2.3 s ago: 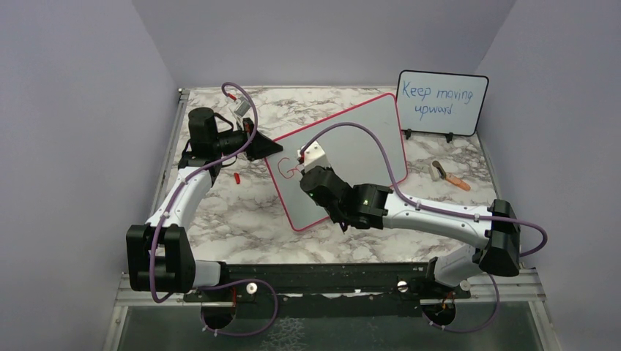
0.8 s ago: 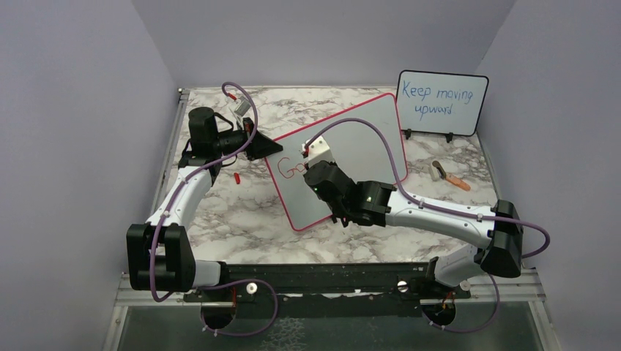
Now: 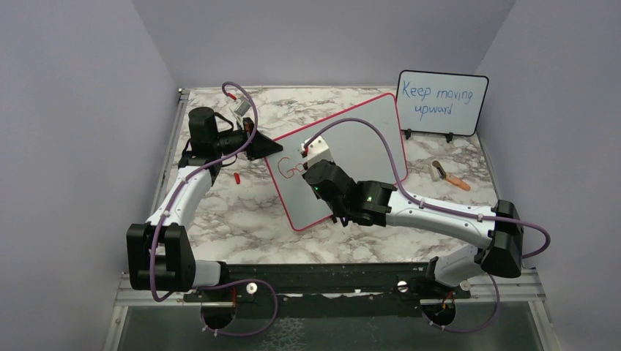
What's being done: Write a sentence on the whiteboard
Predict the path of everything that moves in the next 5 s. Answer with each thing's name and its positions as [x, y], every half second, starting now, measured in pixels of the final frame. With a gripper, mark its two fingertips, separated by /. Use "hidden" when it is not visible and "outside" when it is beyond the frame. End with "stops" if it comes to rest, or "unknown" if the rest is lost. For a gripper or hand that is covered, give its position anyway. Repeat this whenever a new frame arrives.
robot's right gripper: [314, 173]/[316, 171] [313, 173]/[316, 171] [324, 171]/[327, 169] [325, 169]/[327, 167] [325, 169]/[327, 167] [322, 168]/[325, 167] [322, 170]/[324, 168] [322, 173]/[325, 171] [324, 174]/[327, 172] [325, 174]/[327, 172] [328, 170]/[331, 168]

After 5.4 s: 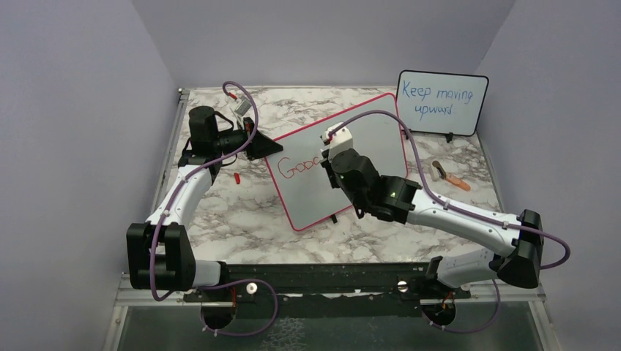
red whiteboard marker: [329, 156] [325, 152] [323, 152] [324, 155] [326, 159] [328, 162] [333, 162] [343, 158] [345, 155] stops
robot's right gripper: [328, 161]/[331, 159] [323, 157]/[325, 156] [323, 157]/[326, 155] [324, 162]/[327, 161] [327, 168]/[329, 166] [330, 172]/[332, 170] [333, 171]/[336, 170] [344, 165]/[347, 164] [343, 160]/[346, 159] stops

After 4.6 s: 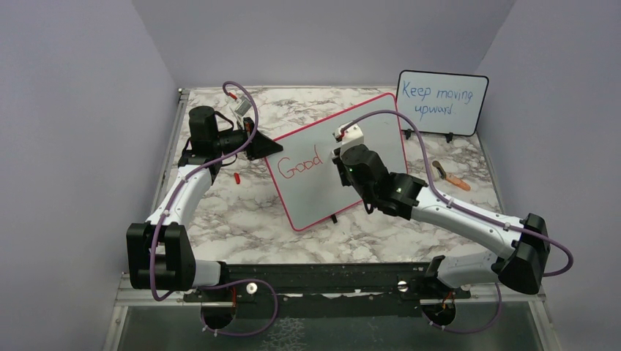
robot's right gripper: [340, 161]/[343, 160] [344, 159]/[347, 158] [347, 159]/[349, 157] [345, 158]/[348, 157] [344, 157]/[346, 155] [342, 157]/[345, 156] [343, 160]/[346, 158] [343, 162]/[346, 161] [346, 165]/[349, 163] [350, 164]/[353, 163] [347, 150]/[350, 149]

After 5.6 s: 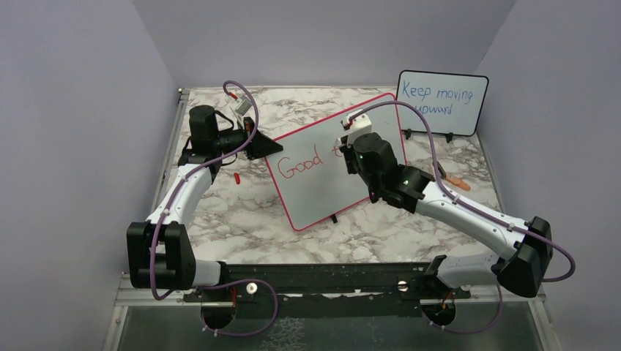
robot's right gripper: [346, 148]/[349, 147] [348, 154]/[350, 152] [350, 162]/[353, 161] [351, 164]/[354, 163] [350, 161]/[353, 160] [350, 155]/[353, 154] [353, 154]/[356, 153] [355, 158]/[357, 157] [355, 160]/[358, 159] [359, 154]/[361, 153] [355, 150]/[358, 149]

